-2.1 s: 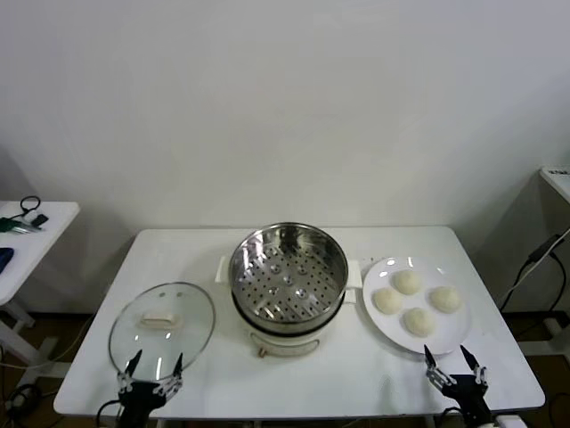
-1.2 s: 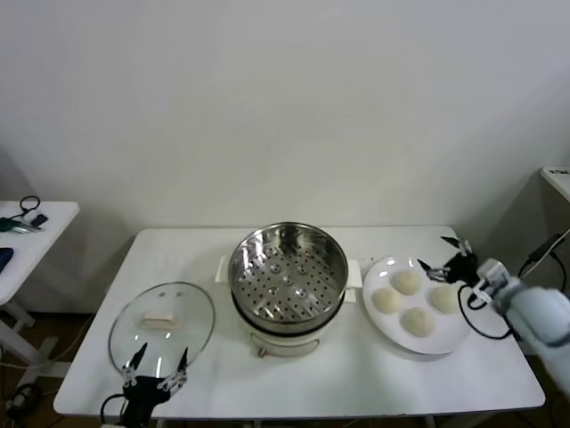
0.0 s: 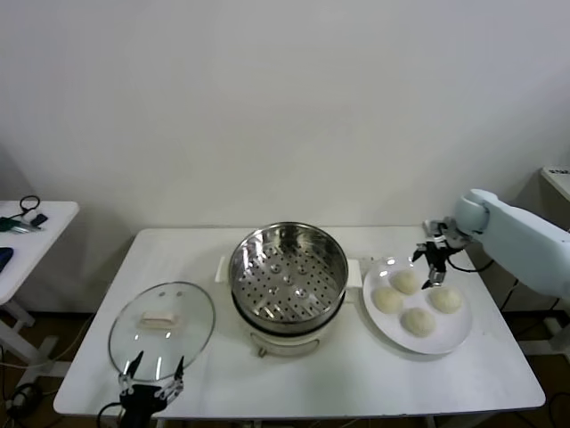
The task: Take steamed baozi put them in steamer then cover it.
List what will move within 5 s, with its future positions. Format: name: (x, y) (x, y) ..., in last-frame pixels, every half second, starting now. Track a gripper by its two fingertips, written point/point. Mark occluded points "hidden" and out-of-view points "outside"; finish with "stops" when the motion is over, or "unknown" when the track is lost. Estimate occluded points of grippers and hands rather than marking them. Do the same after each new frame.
white baozi: (407, 282) (391, 258) (374, 235) (358, 211) (307, 236) (290, 250) stops
robot's right gripper: (412, 266)/(421, 294) (407, 270)/(413, 295) (398, 250)/(406, 272) (331, 208)/(352, 228) (288, 237)/(315, 245) (278, 250)/(304, 255) (275, 233)/(307, 243) (360, 229)/(382, 256) (392, 269)/(402, 300) (390, 285)/(397, 315) (385, 289)/(389, 311)

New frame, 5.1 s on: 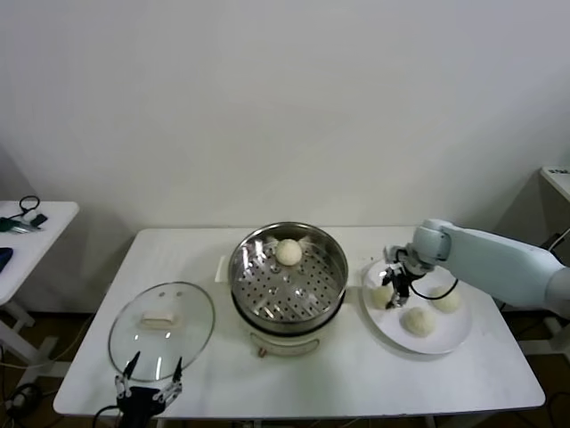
white baozi: (385, 297) (355, 252) (324, 223) (287, 254) (259, 278) stops
white baozi: (419, 322) (419, 322) (419, 322) (419, 322) (419, 322) (419, 322) (419, 322) (419, 322) (419, 321) (417, 315) (395, 302)
robot's right gripper: (385, 287)/(389, 309) (378, 232)/(383, 254) (298, 215)/(303, 240) (263, 252)/(267, 276) (258, 268)/(262, 292) (280, 245)/(287, 277) (388, 257)/(397, 290) (423, 296)/(432, 329) (422, 306)/(429, 338) (417, 311)/(423, 336) (404, 264)/(415, 288)

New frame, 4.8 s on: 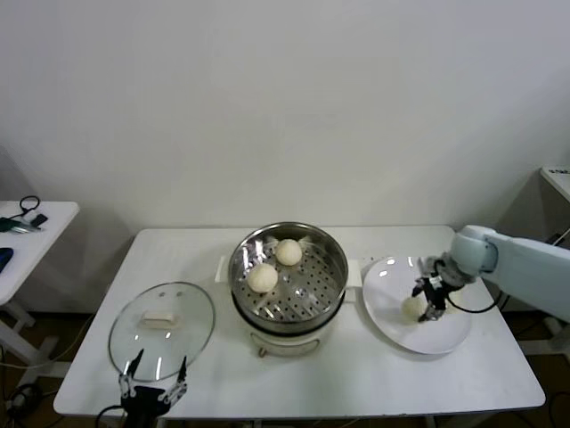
white baozi: (415, 309) (366, 291) (317, 274) (290, 303) (285, 306) stops
white baozi: (445, 299) (445, 299) (445, 299) (445, 299) (445, 299) (445, 299) (445, 299) (445, 299) (443, 298) (441, 296) (422, 265)
robot's left gripper: (143, 349)/(184, 355) (143, 347)/(185, 354) (134, 345)/(177, 350) (129, 345)/(173, 350) (130, 345)/(174, 349) (131, 342)/(174, 347) (132, 343)/(175, 348) (134, 348)/(177, 353) (132, 350)/(175, 354) (133, 350)/(176, 354) (136, 347)/(178, 352)
robot's right gripper: (413, 293)/(421, 318) (362, 220)/(381, 243) (297, 264)/(326, 276) (277, 302)/(305, 307) (271, 300)/(307, 307) (351, 243)/(381, 269) (438, 253)/(455, 284) (452, 277)/(464, 308) (441, 283)/(452, 312) (441, 288)/(449, 310) (422, 252)/(429, 272)

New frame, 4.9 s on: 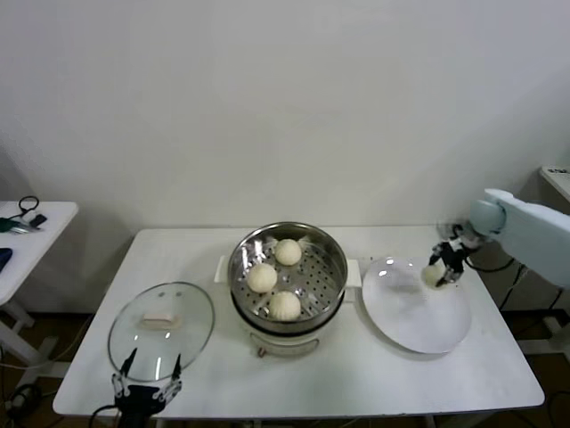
white baozi: (435, 276) (372, 222) (321, 248) (316, 268) (313, 276) stops
robot's left gripper: (136, 348)/(178, 353) (138, 345)/(180, 351) (134, 345)/(177, 351) (134, 347)/(178, 352) (137, 345)/(180, 351) (129, 335)/(174, 340) (122, 321)/(167, 326) (121, 315)/(165, 320) (99, 308)/(143, 317) (126, 316)/(146, 331) (142, 308)/(154, 324)
robot's right gripper: (430, 264)/(438, 285) (364, 214)/(371, 237) (318, 239)/(324, 263) (313, 263)/(319, 287) (311, 253)/(318, 284) (313, 191)/(306, 223) (376, 175)/(353, 199) (429, 234)/(398, 247) (446, 296)/(413, 301) (446, 316)/(411, 318) (448, 326)/(413, 326)

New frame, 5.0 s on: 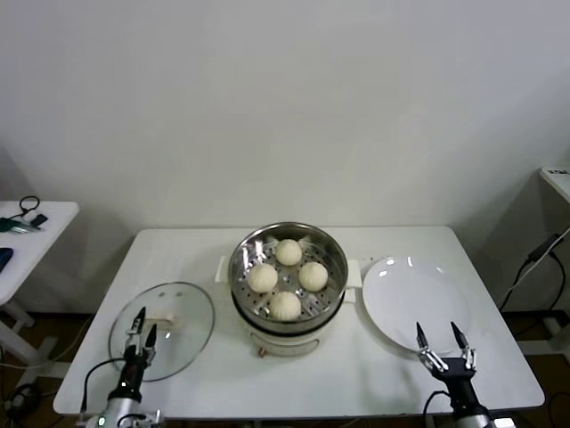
glass lid with cream handle: (162, 331) (157, 330) (153, 328) (154, 321) (179, 293) (204, 264) (287, 262) (312, 267) (298, 269) (290, 271) (289, 272)
robot's left gripper: (142, 308)/(154, 324) (147, 298)/(154, 311) (153, 307)/(154, 310) (136, 298)/(137, 300) (112, 247)/(113, 249) (187, 232)/(188, 235) (270, 231)/(271, 233) (302, 236)/(303, 239) (292, 237)/(292, 239) (285, 242)/(285, 244) (283, 243)/(284, 245)
robot's right gripper: (448, 326)/(413, 326) (449, 330)/(414, 330) (447, 328)/(411, 328) (445, 326)/(409, 327) (443, 324)/(407, 325) (443, 326)/(407, 327) (450, 327)/(413, 328) (455, 330)/(418, 330) (460, 332)/(422, 332) (458, 334)/(421, 334) (456, 335)/(419, 335)

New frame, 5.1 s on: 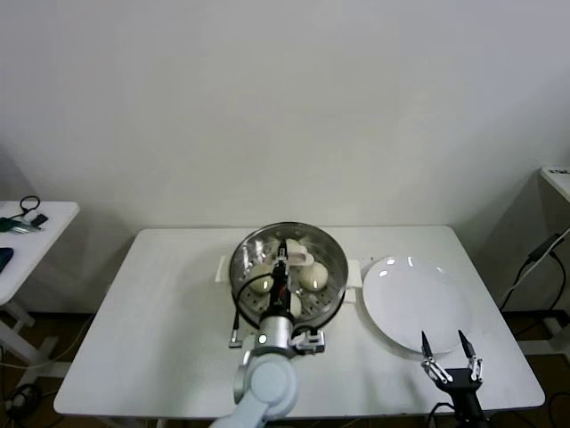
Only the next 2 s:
robot's left gripper: (283, 241)/(284, 245) (275, 237)/(281, 256) (235, 236)/(260, 261) (154, 268)/(193, 281) (135, 301)/(173, 305)
robot's right gripper: (455, 334)/(418, 335) (449, 331)/(412, 333) (447, 327)/(410, 327) (448, 322)/(411, 321) (442, 324)/(407, 324)

